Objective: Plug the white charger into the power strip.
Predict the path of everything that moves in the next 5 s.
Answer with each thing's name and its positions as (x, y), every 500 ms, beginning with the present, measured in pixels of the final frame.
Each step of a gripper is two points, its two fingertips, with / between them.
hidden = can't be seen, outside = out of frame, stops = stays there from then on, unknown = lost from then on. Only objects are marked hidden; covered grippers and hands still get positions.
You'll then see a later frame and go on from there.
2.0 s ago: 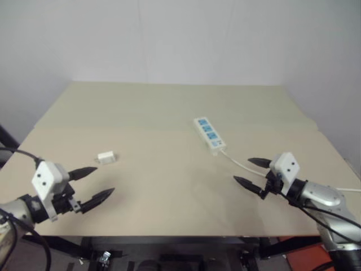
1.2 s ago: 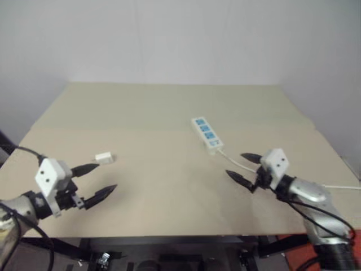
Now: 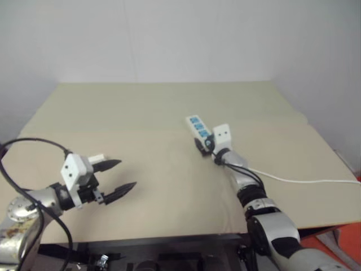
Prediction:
white power strip with blue sockets: (201, 133) (201, 133) (200, 133) (200, 132) (196, 139) (185, 158) (175, 176) (169, 183) (165, 183) stops
left gripper: (122, 161)/(137, 182) (121, 163)/(136, 185) (121, 163)/(136, 185) (122, 163)/(136, 185) (119, 162)/(133, 184) (114, 159)/(124, 184) (109, 157)/(116, 183) (97, 144)/(99, 169) (90, 138)/(89, 160) (94, 146)/(92, 166) (98, 154)/(96, 175)
right gripper: (212, 134)/(195, 138) (213, 134)/(195, 138) (213, 136)/(196, 140) (214, 138)/(197, 142) (210, 143)/(195, 149) (202, 155)/(191, 169) (194, 168)/(188, 188) (188, 173)/(185, 195) (185, 172)/(182, 195) stops

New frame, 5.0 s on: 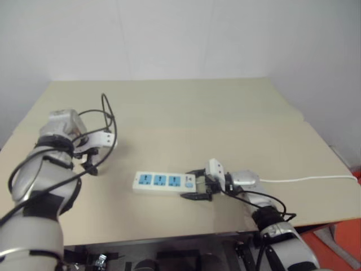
white charger: (91, 161) (93, 161) (95, 160) (97, 157) (98, 154) (143, 141) (177, 158) (179, 170) (179, 178) (176, 179) (173, 181)
left gripper: (98, 154)/(96, 175) (100, 154)/(100, 174) (104, 151)/(105, 170) (105, 149)/(107, 163) (107, 147)/(109, 156) (152, 132)/(152, 140) (184, 146)/(185, 155) (186, 159)/(187, 168) (186, 167)/(188, 177) (183, 169)/(185, 179) (180, 171)/(182, 180)

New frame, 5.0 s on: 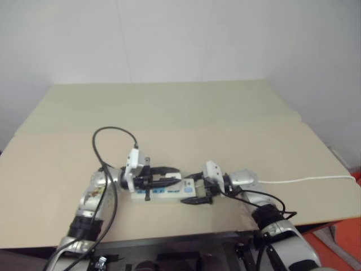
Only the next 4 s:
white charger: (173, 181) (174, 184) (175, 186) (172, 188) (171, 189) (173, 190) (174, 190) (178, 185) (180, 184)
left gripper: (180, 171)/(182, 180) (181, 175)/(183, 184) (182, 176)/(183, 185) (179, 178)/(180, 188) (176, 180)/(177, 193) (169, 178)/(170, 204) (159, 175)/(159, 200) (133, 171)/(133, 197) (113, 170)/(116, 197)
right gripper: (184, 178)/(180, 201) (183, 179)/(180, 202) (183, 179)/(180, 202) (182, 180)/(180, 203) (182, 181)/(179, 204) (183, 181)/(180, 204) (181, 180)/(180, 205) (210, 167)/(209, 190) (232, 170)/(229, 194)

